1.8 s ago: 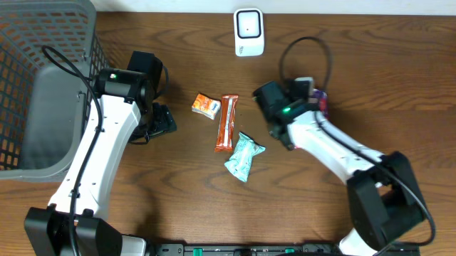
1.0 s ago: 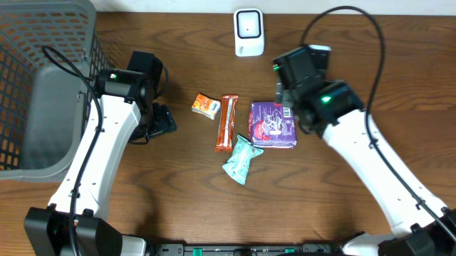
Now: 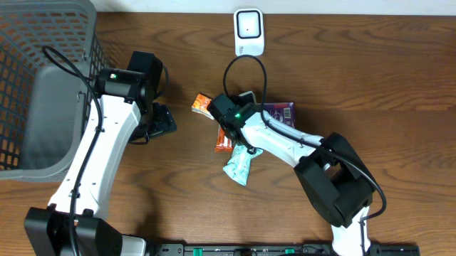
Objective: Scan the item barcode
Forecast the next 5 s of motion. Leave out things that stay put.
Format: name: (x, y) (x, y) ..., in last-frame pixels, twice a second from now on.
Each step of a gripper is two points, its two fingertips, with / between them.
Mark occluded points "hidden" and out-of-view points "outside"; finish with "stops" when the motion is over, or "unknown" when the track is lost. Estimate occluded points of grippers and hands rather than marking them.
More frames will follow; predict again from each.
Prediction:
purple and pink packet: (272, 124) (271, 114) (281, 115) (291, 117) (301, 119) (297, 118) (285, 116) (279, 83) (260, 42) (270, 19) (343, 61)
robot's right gripper: (253, 129)/(268, 124) (261, 106)/(261, 106) (265, 107)/(265, 107) (295, 102)/(315, 114) (304, 110)/(334, 118) (306, 118)/(325, 124) (301, 119)/(301, 119) (299, 80)/(299, 80) (273, 52)/(273, 52) (264, 23)/(264, 23) (323, 30)/(323, 30)

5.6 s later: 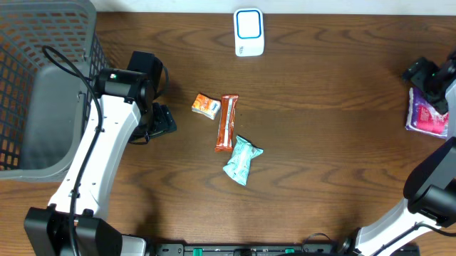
mint green pouch: (242, 160) (242, 160) (242, 160) (242, 160) (243, 161) (249, 161) (256, 159) (263, 157) (268, 154) (260, 148) (253, 142)
robot's right gripper: (408, 74)/(435, 98) (315, 89)/(333, 102) (247, 154)/(266, 154) (239, 157)/(255, 157) (233, 155)/(244, 153) (243, 157)/(256, 155) (254, 140)/(275, 138) (260, 159)/(278, 158) (261, 150)/(268, 149) (247, 142)/(273, 139) (257, 151)/(269, 152)

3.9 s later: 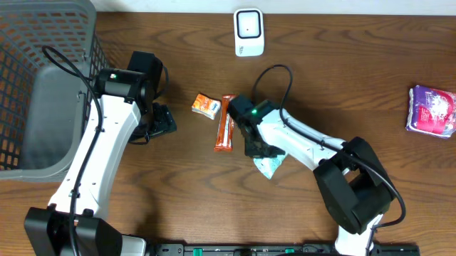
mint green pouch: (269, 155) (262, 149) (254, 143) (247, 137) (244, 139) (242, 140) (242, 140) hidden hidden (264, 115) (272, 124)
robot's right gripper: (266, 153)/(269, 153) (249, 140)/(276, 136) (251, 151)/(270, 152) (245, 135)/(245, 135) (251, 121)/(251, 121) (272, 128)/(286, 136) (228, 132)/(246, 129) (222, 143)/(244, 136) (244, 143)/(244, 143) (263, 117)/(263, 117) (298, 135)/(303, 140)

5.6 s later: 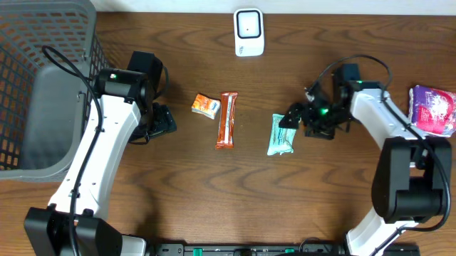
mint green pouch: (282, 134) (278, 135) (275, 78) (257, 26) (266, 18) (327, 43) (405, 82) stops
long red snack bar: (227, 119) (227, 119) (227, 119) (227, 119) (227, 119) (227, 119) (227, 119) (227, 119) (227, 119) (227, 119) (234, 113)
robot's right gripper: (281, 125)/(305, 134) (280, 134)/(281, 135) (269, 62)/(269, 62) (255, 16)/(255, 16) (258, 7)/(258, 7) (377, 36)/(378, 38) (394, 55)/(414, 78) (277, 69)/(297, 78) (213, 119)/(234, 116) (212, 125)/(231, 123) (232, 124)/(232, 124)

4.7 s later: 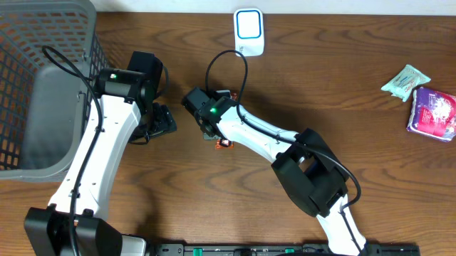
long red snack bar: (227, 119) (238, 108) (245, 112) (245, 129) (245, 129) (245, 129) (245, 129) (244, 129) (238, 115) (257, 126) (272, 127)
robot's right gripper: (217, 128)/(233, 127) (238, 114)/(238, 114) (252, 126)/(255, 128) (279, 116)/(291, 122) (240, 131)/(255, 126) (241, 137)/(254, 132) (235, 136)/(247, 131) (241, 142)/(246, 140) (236, 124)/(236, 124) (259, 136)/(259, 136) (294, 121)/(297, 131)

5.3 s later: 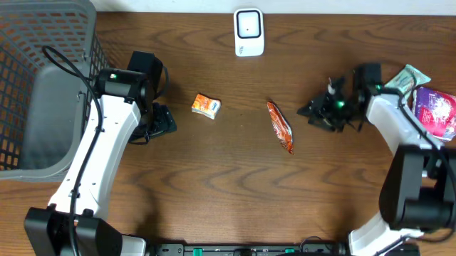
long red snack bar: (281, 127) (281, 127) (279, 128) (253, 56) (234, 23) (304, 25) (351, 59) (397, 94) (406, 101) stops
robot's right gripper: (298, 111)/(308, 118) (262, 119)/(285, 112) (278, 126)/(278, 126) (249, 50)/(249, 50) (237, 19)/(237, 19) (307, 22)/(307, 22) (422, 67)/(432, 86) (345, 54)/(365, 72) (212, 81)/(235, 76) (204, 105)/(217, 101) (215, 118)/(224, 116)

